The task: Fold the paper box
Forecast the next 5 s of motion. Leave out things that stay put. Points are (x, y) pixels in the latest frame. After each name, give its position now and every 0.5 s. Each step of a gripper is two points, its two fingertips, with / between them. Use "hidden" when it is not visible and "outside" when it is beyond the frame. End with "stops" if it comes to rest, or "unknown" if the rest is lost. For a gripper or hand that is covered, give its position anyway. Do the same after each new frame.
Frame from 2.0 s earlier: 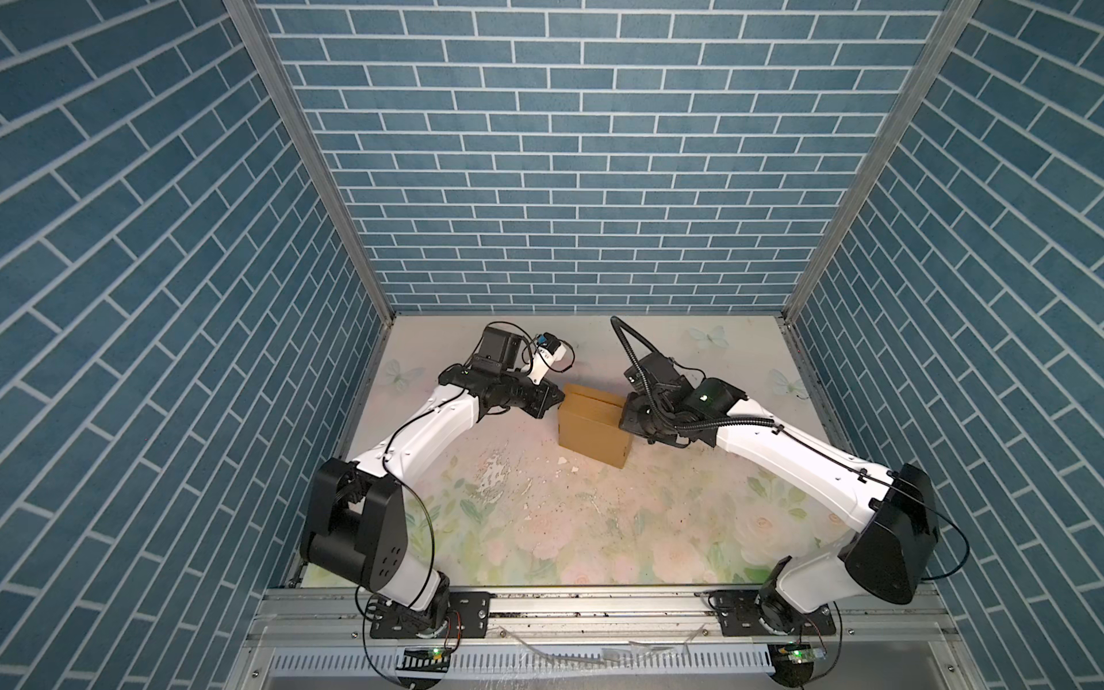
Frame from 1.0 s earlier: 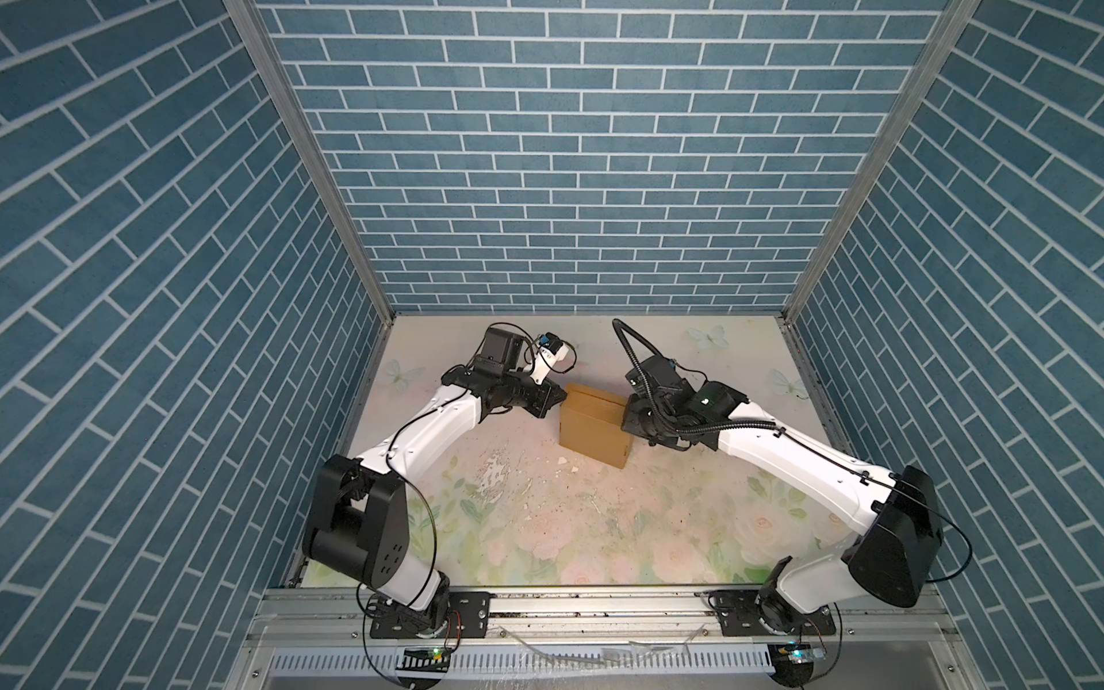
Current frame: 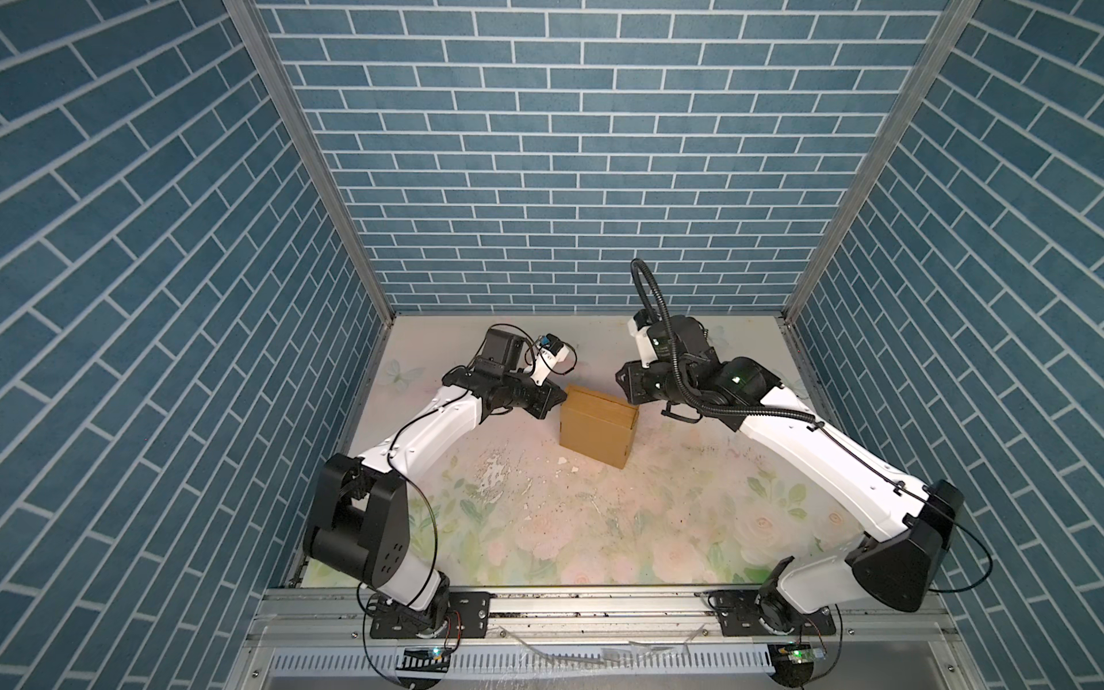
right gripper: (618, 381)/(618, 373) (607, 398)/(612, 393) (614, 411)/(619, 404) (608, 415)/(613, 408) (601, 423)/(606, 416) (585, 432)/(591, 424) (569, 440)/(576, 432) (562, 450)/(569, 441) (561, 453)/(568, 445) (566, 456)/(573, 448) (588, 435)/(594, 428)

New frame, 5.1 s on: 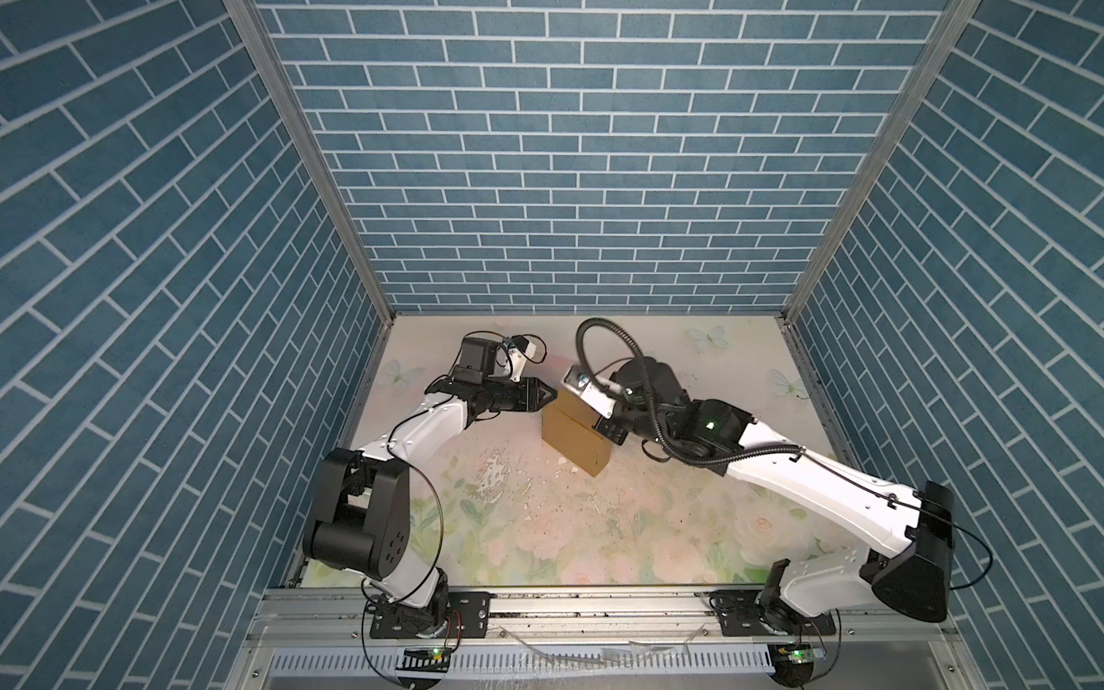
brown cardboard box: (578, 431) (578, 433) (578, 433) (577, 433) (577, 433) (578, 433) (576, 434) (566, 439) (558, 451) stops
left gripper: (557, 397)/(555, 392) (557, 398)/(555, 393) (557, 398)/(555, 393) (552, 398)/(550, 394) (549, 398)/(547, 395) (549, 398)/(547, 395) (547, 400)/(545, 396) (534, 409)/(532, 404) (511, 420)/(509, 415) (509, 447)/(508, 442) (522, 484)/(520, 479)
right gripper: (593, 430)/(599, 423) (597, 430)/(600, 423) (599, 430)/(602, 423) (599, 430)/(602, 423) (598, 427)/(602, 421) (597, 421)/(601, 416) (595, 438)/(600, 431) (585, 444)/(590, 437) (575, 446)/(580, 439) (582, 434)/(584, 427) (599, 414)/(598, 405)

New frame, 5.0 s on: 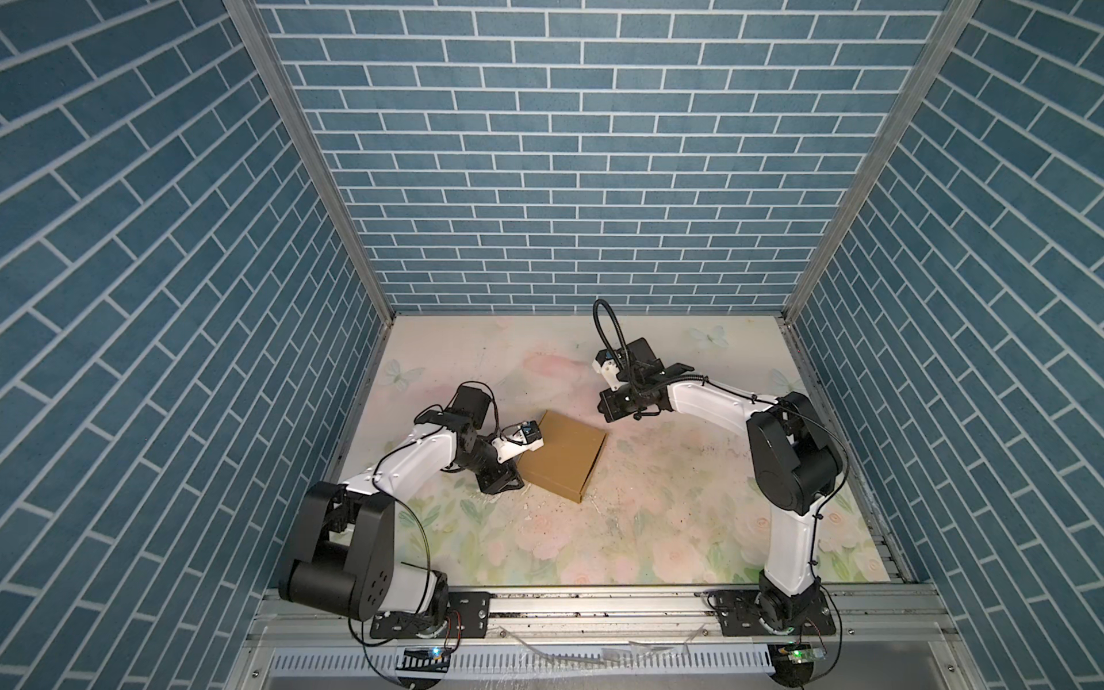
brown cardboard box: (561, 455) (567, 452) (585, 435) stops
left gripper: (523, 486)/(521, 481) (529, 464)/(526, 457) (550, 434)/(551, 427) (560, 419)/(563, 412) (535, 419)/(539, 411) (503, 424)/(505, 414) (499, 424)/(501, 414) (499, 418)/(501, 408) (493, 416)/(495, 405) stops
right gripper: (600, 412)/(599, 404) (606, 435)/(606, 426) (621, 441)/(619, 426) (630, 446)/(627, 429) (633, 435)/(629, 418) (644, 414)/(640, 396) (701, 420)/(700, 399) (725, 445)/(726, 424) (730, 435)/(735, 413) stops

